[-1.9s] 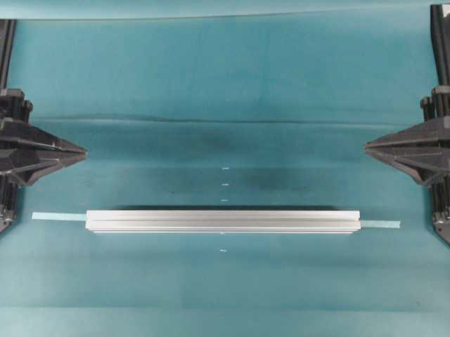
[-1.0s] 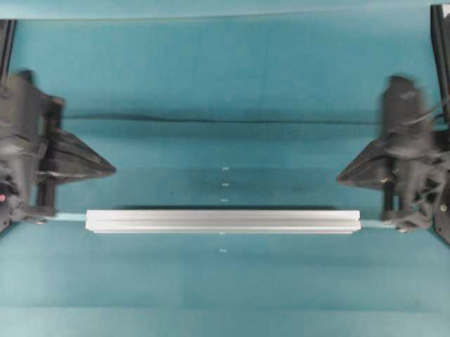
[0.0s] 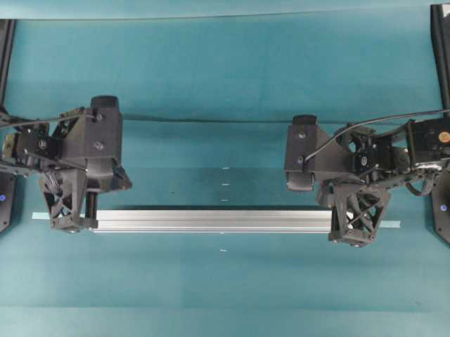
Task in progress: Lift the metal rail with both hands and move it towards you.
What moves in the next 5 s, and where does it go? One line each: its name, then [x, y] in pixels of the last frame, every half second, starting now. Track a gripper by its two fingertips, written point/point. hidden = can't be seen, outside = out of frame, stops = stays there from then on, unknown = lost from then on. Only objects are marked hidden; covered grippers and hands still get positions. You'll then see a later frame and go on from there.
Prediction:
silver metal rail: [223, 221] [223, 221] [223, 221] [223, 221] [223, 221] [223, 221] [223, 221] [223, 220] [224, 215] [225, 199] [225, 178]
robot's left gripper: [144, 184]/[144, 192] [145, 174]/[146, 224] [148, 179]/[149, 228] [154, 185]/[154, 232] [158, 192]/[158, 239] [161, 198]/[160, 243] [163, 202]/[162, 241] [163, 215]/[162, 231] [164, 212]/[163, 228] [153, 192]/[153, 210] [138, 166]/[138, 188]
robot's right gripper: [313, 209]/[313, 199] [311, 237]/[312, 188] [307, 240]/[308, 192] [310, 246]/[310, 200] [306, 247]/[306, 202] [306, 248]/[306, 204] [305, 246]/[306, 206] [304, 235]/[304, 218] [308, 233]/[308, 216] [323, 217]/[324, 197] [345, 201]/[347, 177]

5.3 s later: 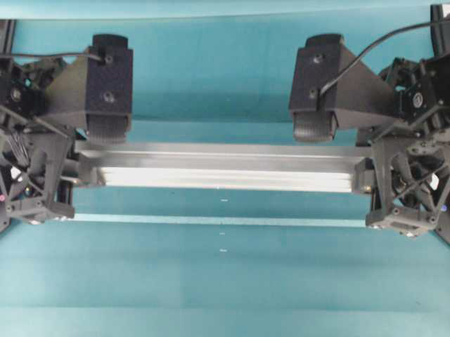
silver metal rail: [225, 167] [226, 169] [226, 177] [225, 189] [225, 195] [225, 201] [225, 203] stops
robot's left gripper: [123, 156]/[124, 179] [128, 153]/[128, 177] [140, 165]/[141, 184] [149, 181]/[150, 198] [152, 190]/[153, 206] [156, 195]/[157, 210] [155, 196]/[156, 211] [158, 197]/[159, 212] [160, 199]/[161, 214] [162, 200]/[163, 215] [160, 182]/[162, 226]
robot's right gripper: [344, 194]/[347, 168] [350, 195]/[353, 169] [331, 199]/[333, 177] [314, 209]/[316, 190] [305, 215]/[306, 198] [307, 218]/[308, 201] [305, 221]/[306, 204] [305, 221]/[305, 205] [302, 222]/[303, 205] [301, 229]/[304, 202] [300, 242]/[305, 201]

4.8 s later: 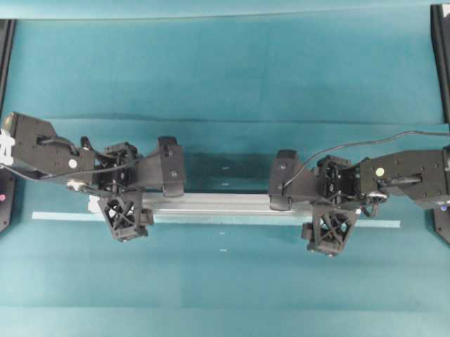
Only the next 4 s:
robot's left gripper: [159, 185]/[163, 224] [160, 182]/[161, 225] [157, 172]/[158, 219] [141, 157]/[141, 208] [133, 140]/[130, 196] [112, 127]/[109, 186] [94, 118]/[89, 180] stops
robot's right gripper: [301, 240]/[305, 202] [300, 242]/[305, 200] [290, 220]/[297, 176] [306, 208]/[311, 161] [318, 200]/[320, 149] [339, 192]/[338, 138] [352, 186]/[349, 130] [353, 187]/[350, 132] [356, 188]/[353, 133]

